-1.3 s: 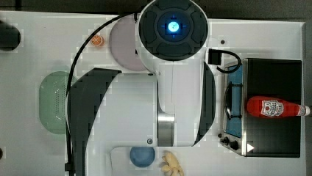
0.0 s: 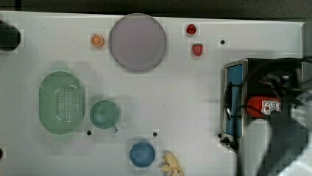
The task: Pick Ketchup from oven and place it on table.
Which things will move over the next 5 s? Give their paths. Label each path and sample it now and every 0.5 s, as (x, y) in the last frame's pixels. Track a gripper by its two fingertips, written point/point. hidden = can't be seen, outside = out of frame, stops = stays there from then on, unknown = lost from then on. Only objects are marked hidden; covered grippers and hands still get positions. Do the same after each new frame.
red ketchup bottle: (277, 107) (277, 107) hidden hidden hidden hidden hidden (179, 88) hidden hidden (189, 94)
gripper: (285, 119)/(277, 88) (287, 122)/(287, 96) (270, 118)/(270, 97) (270, 115)/(269, 97) (223, 72)/(214, 52) (149, 82)/(135, 68) (167, 109)/(157, 96) (176, 104)/(167, 91) (181, 102)/(170, 84) (181, 82)/(165, 57) (200, 99)/(180, 66)

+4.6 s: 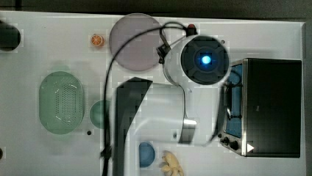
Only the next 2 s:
gripper: (186, 78)/(168, 50) (198, 101)/(179, 70) (182, 101)/(162, 73) (184, 99)/(164, 71) (184, 99)/(165, 70)

